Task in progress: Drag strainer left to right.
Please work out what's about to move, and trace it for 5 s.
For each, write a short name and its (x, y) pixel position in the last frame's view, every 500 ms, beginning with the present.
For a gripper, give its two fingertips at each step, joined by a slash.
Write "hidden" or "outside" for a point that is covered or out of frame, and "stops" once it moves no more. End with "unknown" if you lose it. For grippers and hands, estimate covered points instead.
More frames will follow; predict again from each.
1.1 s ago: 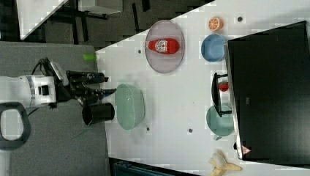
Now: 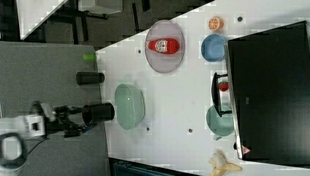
green oval strainer: (129, 106) (130, 107) (132, 108) (133, 108) (138, 109) (143, 110) (152, 107) (163, 104) (174, 104) (178, 104) (181, 103)
black robot gripper: (88, 109)/(96, 124) (103, 106)/(111, 123) (118, 103)/(125, 121) (134, 101)/(139, 120) (140, 100)/(144, 120) (145, 100)/(149, 121) (157, 97)/(159, 119) (170, 93)/(170, 116) (182, 90)/(183, 115) (173, 91)/(176, 115) (164, 92)/(170, 114)

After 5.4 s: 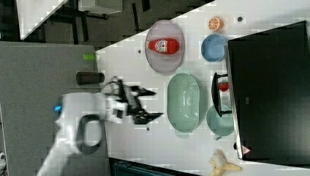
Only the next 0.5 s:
black robot gripper: (156, 93)/(164, 113) (113, 106)/(130, 128)

